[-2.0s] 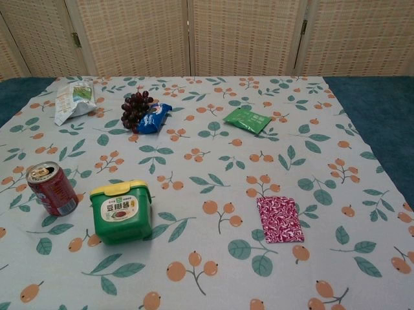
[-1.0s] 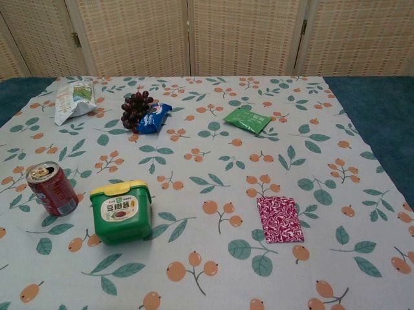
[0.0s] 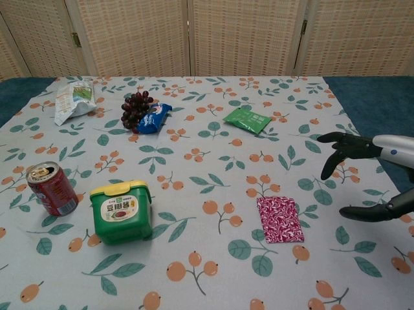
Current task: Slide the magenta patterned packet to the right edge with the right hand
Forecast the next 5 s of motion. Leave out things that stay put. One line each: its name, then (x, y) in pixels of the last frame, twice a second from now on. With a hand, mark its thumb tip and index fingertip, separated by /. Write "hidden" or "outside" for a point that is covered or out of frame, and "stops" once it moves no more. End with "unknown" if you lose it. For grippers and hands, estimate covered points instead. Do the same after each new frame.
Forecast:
magenta patterned packet: (280, 220) (280, 220) (280, 220) (287, 221) (320, 221) (327, 222) (327, 222) (333, 220) stops
magenta patterned packet: (280, 220) (280, 220) (280, 220) (285, 220) (294, 219) (296, 219) (296, 219) (299, 219) (299, 219) (296, 219) (295, 220)
right robot hand: (340, 211)/(323, 179) (297, 238)/(287, 203) (280, 247)/(273, 215) (286, 250)/(282, 220) (324, 249)/(320, 219) (318, 247)/(314, 217) (310, 248)/(307, 219) (329, 245)/(327, 218) (298, 244)/(296, 215) (278, 250)/(277, 221) (286, 249)/(286, 221)

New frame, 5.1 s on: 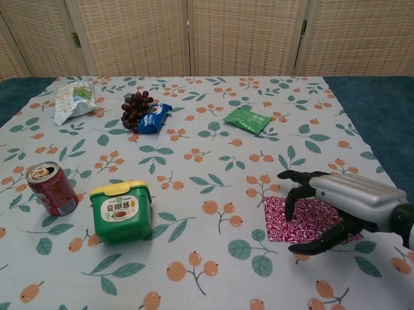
magenta patterned packet: (334, 220) (336, 220) (356, 223) (370, 227) stops
magenta patterned packet: (295, 220) (295, 220) (295, 220) (295, 220) (293, 220) (308, 222) (323, 226) (326, 227) stops
right robot hand: (289, 248)/(289, 221) (307, 247)/(306, 220) (332, 246)/(332, 219) (320, 244)/(320, 216) (286, 245)/(286, 217) (288, 246)/(288, 219) (297, 252)/(296, 223) (301, 257)/(299, 227) (305, 260)/(303, 230) (304, 260)/(301, 230) (315, 245)/(314, 215)

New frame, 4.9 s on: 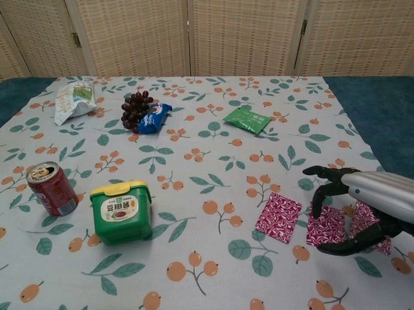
magenta patterned packet: (278, 217) (278, 217) (278, 217) (278, 220) (278, 223) (278, 223) (278, 223) (285, 215) (342, 205) (374, 214) (371, 218)
right robot hand: (317, 247)/(316, 218) (309, 238)/(306, 202) (294, 232)/(292, 196) (278, 234)/(276, 199) (274, 242)/(269, 197) (276, 248)/(268, 196) (277, 249)/(271, 199) (285, 237)/(283, 194) (341, 226)/(342, 187) (374, 232)/(376, 198) (368, 235)/(372, 200)

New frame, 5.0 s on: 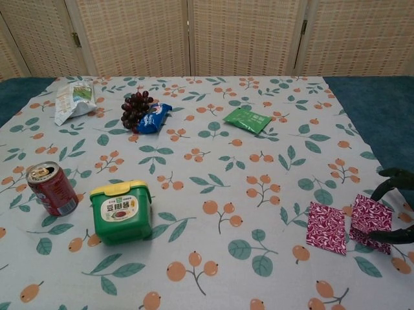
magenta patterned packet: (326, 227) (326, 227) (326, 227) (326, 227) (326, 227) (325, 227) (326, 227) (328, 221) (360, 212) (369, 219) (370, 223)
right robot hand: (368, 234)/(372, 200) (369, 238)/(370, 200) (361, 238)/(360, 196) (330, 246)/(329, 201) (325, 249)/(326, 204) (320, 251)/(323, 206) (322, 250)/(325, 206) (325, 242)/(328, 200) (360, 232)/(362, 192) (367, 237)/(368, 198) (369, 239)/(368, 197)

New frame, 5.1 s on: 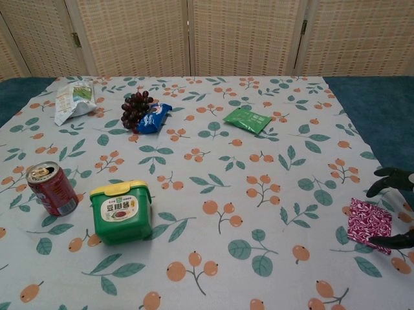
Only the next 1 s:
right robot hand: (369, 240)/(367, 196) (389, 218)/(383, 169) outside

